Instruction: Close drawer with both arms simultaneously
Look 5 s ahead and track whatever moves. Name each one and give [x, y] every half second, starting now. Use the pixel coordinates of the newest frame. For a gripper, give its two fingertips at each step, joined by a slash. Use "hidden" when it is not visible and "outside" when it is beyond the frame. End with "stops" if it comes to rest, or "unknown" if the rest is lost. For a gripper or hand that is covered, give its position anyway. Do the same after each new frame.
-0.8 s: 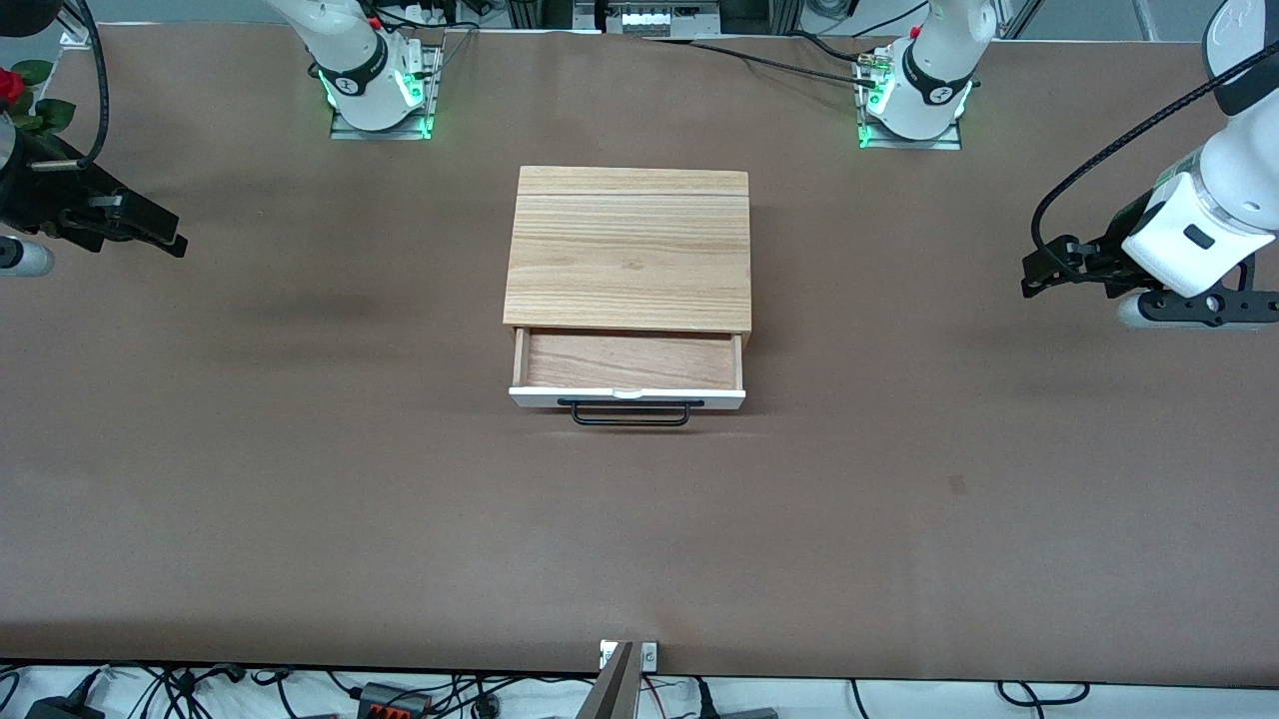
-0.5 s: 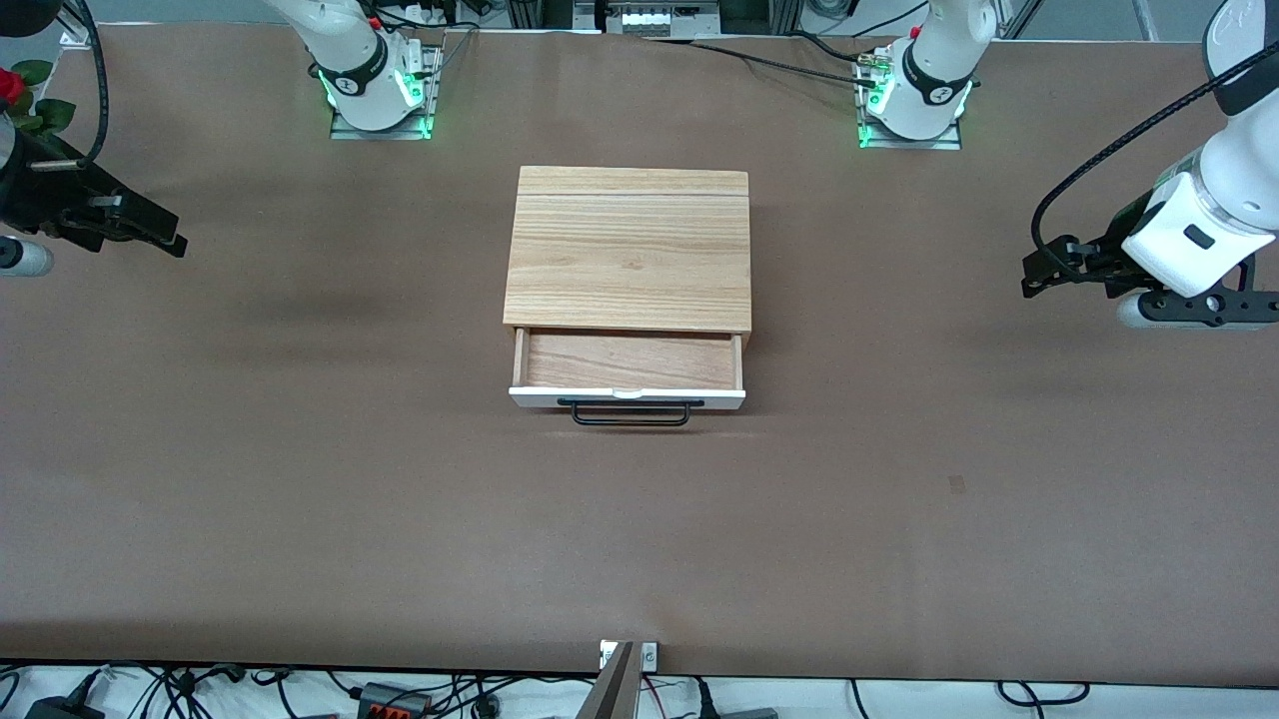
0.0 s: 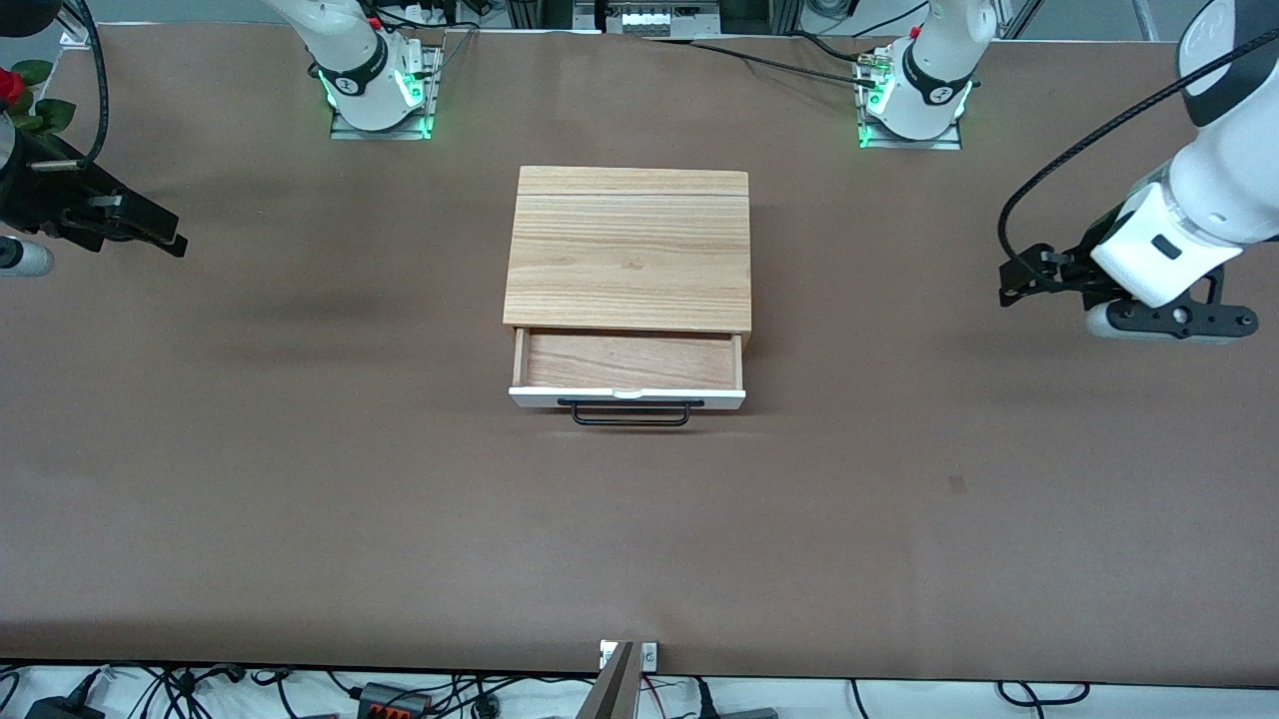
wooden drawer with white front and black handle: [630, 330] [630, 330] [630, 330] [630, 330] [630, 330] [630, 328] [630, 320] [630, 309] [631, 293] [632, 280] [632, 275]
robot's left gripper: [1005, 300]/[1082, 304] [959, 332]/[1033, 340] [863, 404]/[928, 418] [759, 442]/[817, 461] [747, 433]/[804, 453] [732, 410]/[787, 432] [732, 400]/[785, 418] [731, 385]/[784, 405] [730, 369]/[783, 390] [727, 348]/[779, 369] [727, 342]/[778, 363]
robot's right gripper: [105, 245]/[181, 250] [181, 284]/[251, 284] [330, 380]/[390, 373] [440, 439]/[494, 432] [495, 442]/[547, 436] [520, 427]/[572, 419] [523, 410]/[576, 402] [524, 395]/[577, 386] [525, 378]/[577, 370] [528, 354]/[580, 346] [534, 350]/[586, 342]

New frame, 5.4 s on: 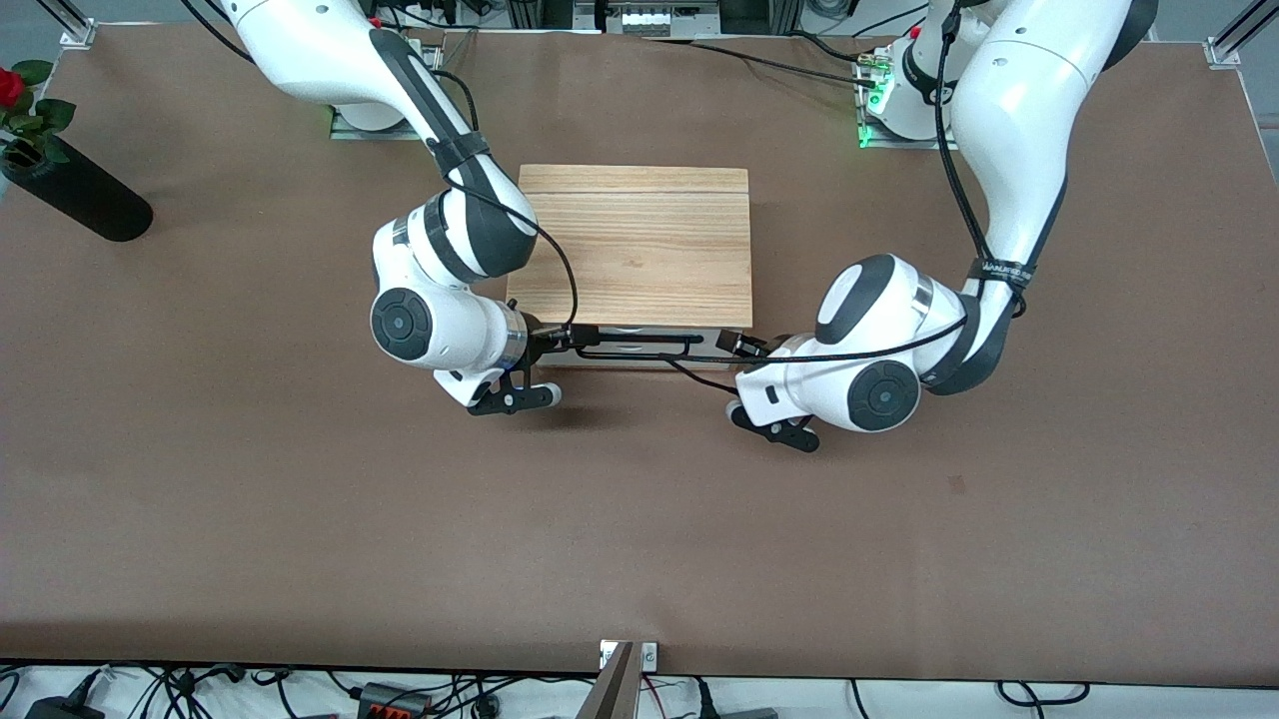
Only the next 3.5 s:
robot's left gripper: [726, 342]/[778, 364] [759, 364]/[813, 383] [835, 371]/[895, 390] [966, 355]/[1035, 375] [1066, 318]/[1142, 332] [1050, 288]/[1131, 303] [1036, 259]/[1118, 271] [1034, 261]/[1116, 273]
robot's right gripper: [534, 350]/[586, 342] [529, 340]/[584, 329] [393, 346]/[459, 337] [210, 310]/[286, 316] [147, 284]/[224, 286] [97, 238]/[173, 244] stops

